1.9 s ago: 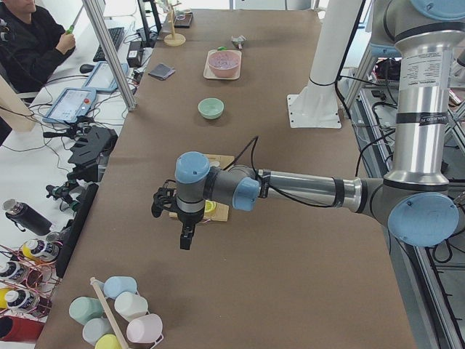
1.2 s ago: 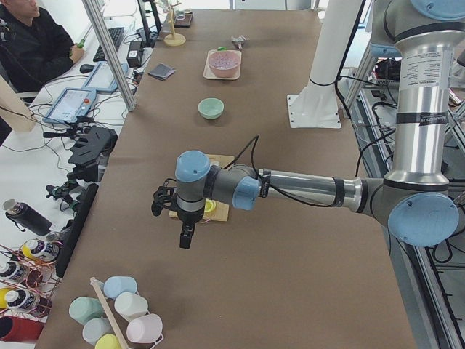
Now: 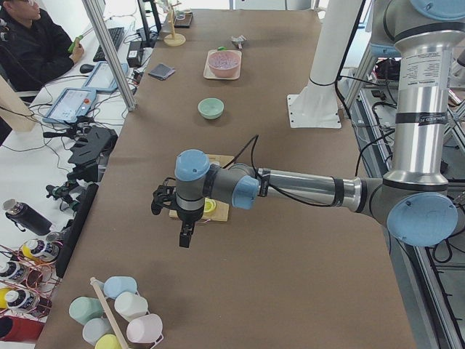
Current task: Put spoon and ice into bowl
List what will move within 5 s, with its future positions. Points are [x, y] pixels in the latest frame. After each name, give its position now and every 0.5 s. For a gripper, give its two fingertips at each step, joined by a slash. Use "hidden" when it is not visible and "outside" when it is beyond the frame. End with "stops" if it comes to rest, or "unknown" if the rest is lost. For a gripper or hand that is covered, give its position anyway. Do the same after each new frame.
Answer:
white spoon: [205, 166] hidden hidden hidden [205, 166] [205, 166] [205, 166] [205, 166] [206, 163] [209, 151] [210, 141]
robot's left gripper: [187, 245]/[193, 221] [185, 243]/[191, 219] [179, 236]/[187, 213] [173, 197]/[182, 176] [178, 165]/[184, 147] [189, 162]/[193, 147] [192, 169]/[196, 154] [192, 171]/[196, 160] [194, 168]/[195, 165] [198, 156]/[199, 153] [198, 137]/[199, 134]
robot's right gripper: outside outside outside outside outside [224, 4]/outside [219, 11]/[220, 8] [218, 17]/[219, 13] [219, 19]/[220, 15] [219, 20]/[220, 16] [223, 34]/[224, 29]

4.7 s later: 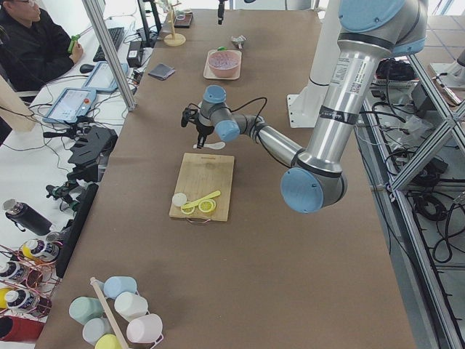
white spoon: [211, 146] [209, 137] [209, 130] [209, 130] [209, 130] [209, 129] [209, 128] [210, 126] [216, 105] [208, 99] [203, 97]
clear ice cube: [227, 64] [227, 64] [227, 64] [227, 64] [227, 64] [227, 64] [227, 65] [227, 65] hidden hidden [223, 53]
robot's left gripper: [199, 147]/[200, 144] [198, 134]/[198, 131] [198, 133]/[198, 130] [198, 133]/[198, 130] [198, 132]/[198, 130] [198, 132]/[198, 129] [198, 132]/[198, 129] [199, 129]/[200, 126] [206, 106]/[206, 103] [201, 95]/[201, 92] [193, 98]/[193, 95]
robot's right gripper: [220, 24]/[222, 20] [224, 41]/[225, 36] [225, 52]/[224, 47] [224, 60]/[222, 55] [225, 65]/[223, 60] [227, 67]/[224, 62] [226, 67]/[225, 64] [226, 66]/[225, 64] [223, 57]/[222, 56] [221, 53]/[220, 51] [222, 57]/[222, 55]

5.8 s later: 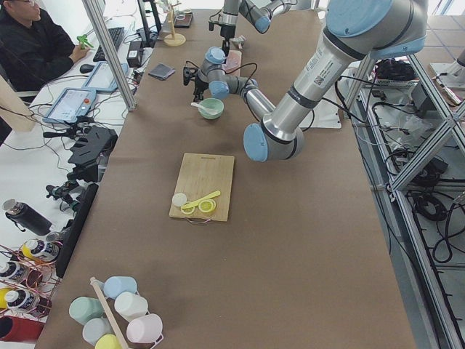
clear ice cube: [225, 57] [217, 75] [212, 89] [212, 96] hidden hidden [211, 112] stops
robot's left gripper: [195, 101]/[195, 96] [186, 112]/[187, 97] [174, 134]/[178, 117] [171, 137]/[176, 120] [170, 139]/[174, 121] [162, 147]/[169, 129] [156, 173]/[168, 155] [169, 200]/[181, 181] [183, 223]/[194, 203] [195, 243]/[203, 219] [199, 248]/[205, 223]
robot's right gripper: [223, 64]/[223, 62] [218, 74]/[218, 72] [209, 90]/[209, 88] [212, 97]/[212, 95] [211, 97]/[213, 91] [216, 69]/[217, 62] [228, 40]/[228, 33] [231, 21]/[228, 13] [235, 9]/[233, 1] [237, 7]/[236, 0] [238, 6]/[238, 1]

